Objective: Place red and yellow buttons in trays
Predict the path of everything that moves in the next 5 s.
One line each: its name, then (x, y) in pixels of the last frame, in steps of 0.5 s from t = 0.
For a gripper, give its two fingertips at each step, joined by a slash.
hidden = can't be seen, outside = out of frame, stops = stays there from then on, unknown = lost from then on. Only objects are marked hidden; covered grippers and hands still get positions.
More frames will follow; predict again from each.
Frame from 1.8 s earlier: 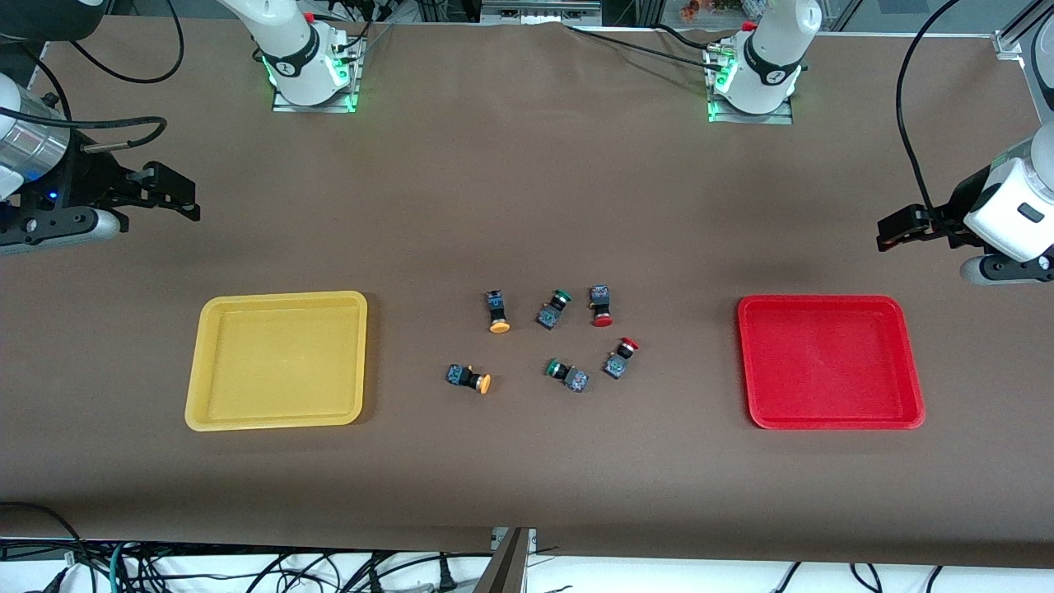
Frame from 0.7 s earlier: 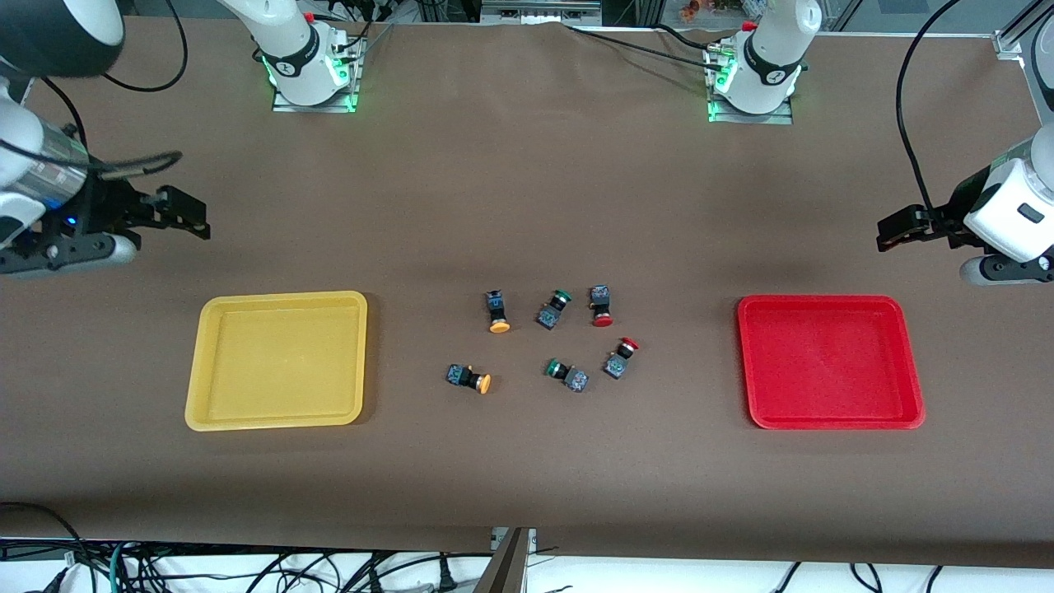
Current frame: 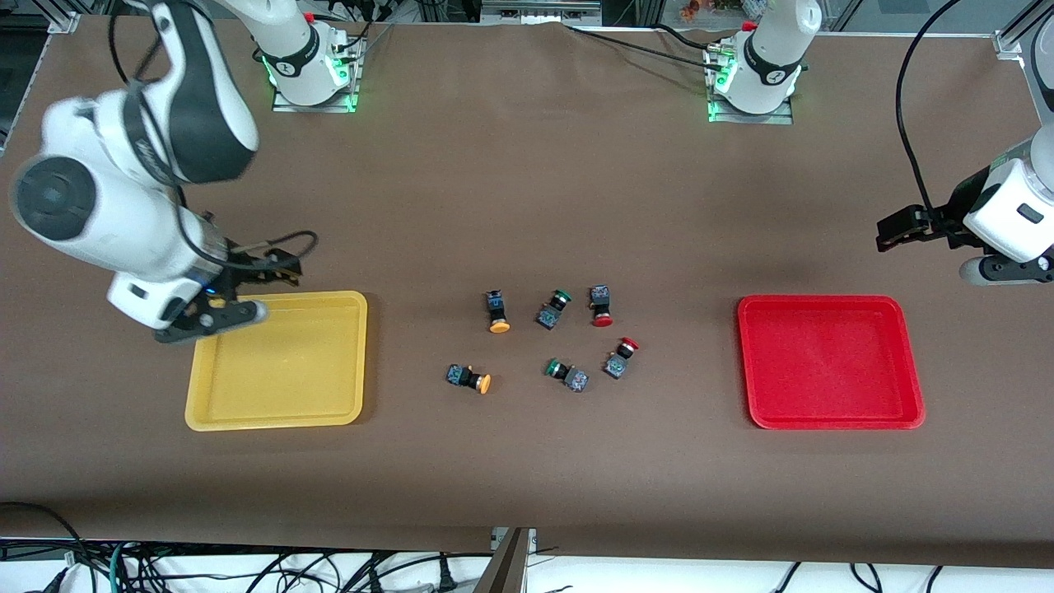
yellow push button: (468, 379) (468, 379) (468, 379) (468, 379) (468, 379) (468, 379) (468, 379) (455, 389) (392, 394) (307, 381) (275, 367)
robot's left gripper: (880, 245)/(946, 242) (874, 247)/(939, 244) (841, 262)/(903, 263) (729, 293)/(782, 301) (672, 316)/(720, 323) (608, 317)/(654, 317) (587, 310)/(631, 309) (580, 297)/(623, 297) (580, 293)/(622, 293) (581, 296)/(621, 297) (592, 299)/(610, 299)
robot's right gripper: (239, 297)/(294, 282) (338, 356)/(385, 338) (416, 371)/(455, 346) (437, 384)/(472, 354) (442, 386)/(474, 355) (442, 386)/(474, 355) (445, 386)/(473, 359) (445, 389)/(460, 375) (384, 391)/(400, 377) (277, 381)/(293, 365) (252, 365)/(269, 349)

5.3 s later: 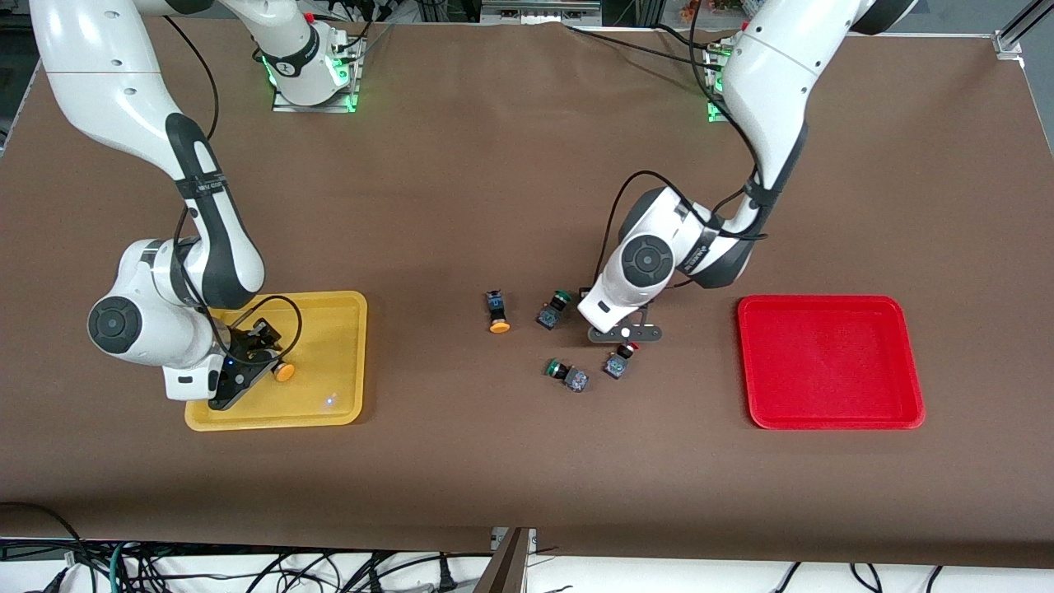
yellow push button: (497, 311) (497, 311) (497, 311) (497, 311) (462, 320) (399, 335) (335, 351) (317, 354) (330, 351) stops
robot's left gripper: (600, 304)/(618, 303) (690, 328)/(710, 329) (809, 342)/(828, 343) (848, 338)/(866, 337) (855, 341)/(873, 339) (855, 347)/(872, 345) (848, 357)/(887, 356) (770, 372)/(815, 381) (678, 371)/(723, 386) (622, 373)/(664, 390) (606, 366)/(647, 384)
robot's right gripper: (255, 368)/(278, 347) (323, 359)/(351, 342) (435, 314)/(465, 305) (472, 302)/(501, 297) (480, 298)/(506, 294) (457, 309)/(472, 307) (325, 342)/(341, 336) (308, 342)/(323, 337) (312, 342)/(336, 335) (299, 346)/(331, 335) (215, 273)/(266, 259)

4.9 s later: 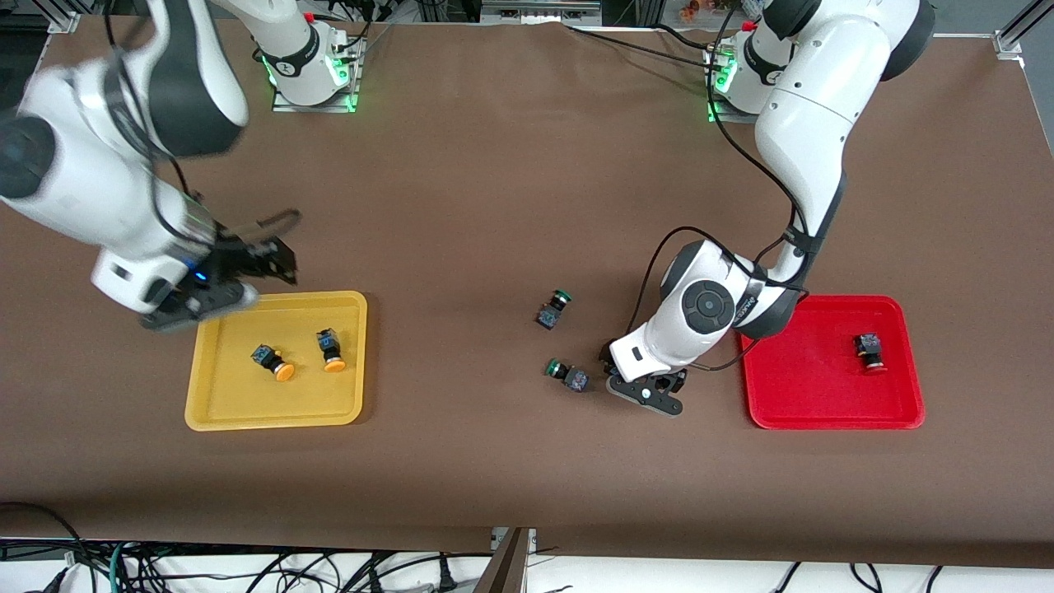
robot's left gripper: (609, 368)/(651, 386) (590, 355)/(630, 375) (591, 354)/(630, 373) (608, 365)/(625, 374) (694, 385)/(714, 390) (774, 368)/(794, 369) (791, 356)/(810, 355) (795, 354)/(814, 354) (788, 352)/(808, 352) (783, 354)/(827, 354) (823, 334)/(879, 338)
robot's right gripper: (249, 293)/(292, 280) (158, 261)/(223, 243) (156, 252)/(217, 236) (145, 227)/(207, 213) (139, 231)/(202, 218) (118, 233)/(186, 220) stops

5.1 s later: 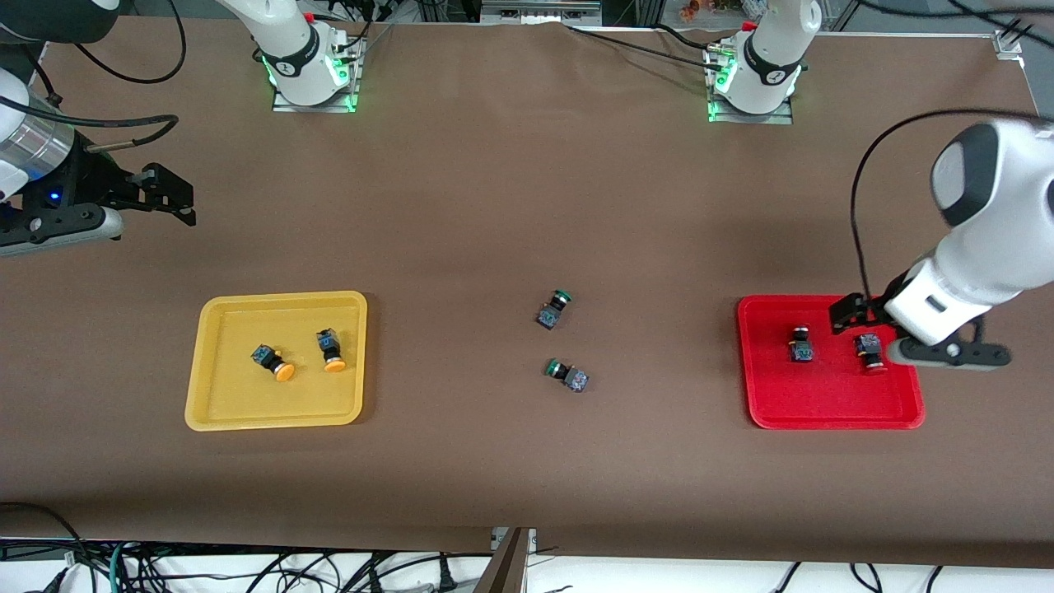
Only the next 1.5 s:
robot's left gripper: (837, 329)/(896, 333) (881, 244)/(950, 244) (880, 217)/(945, 215) (871, 219)/(933, 217)

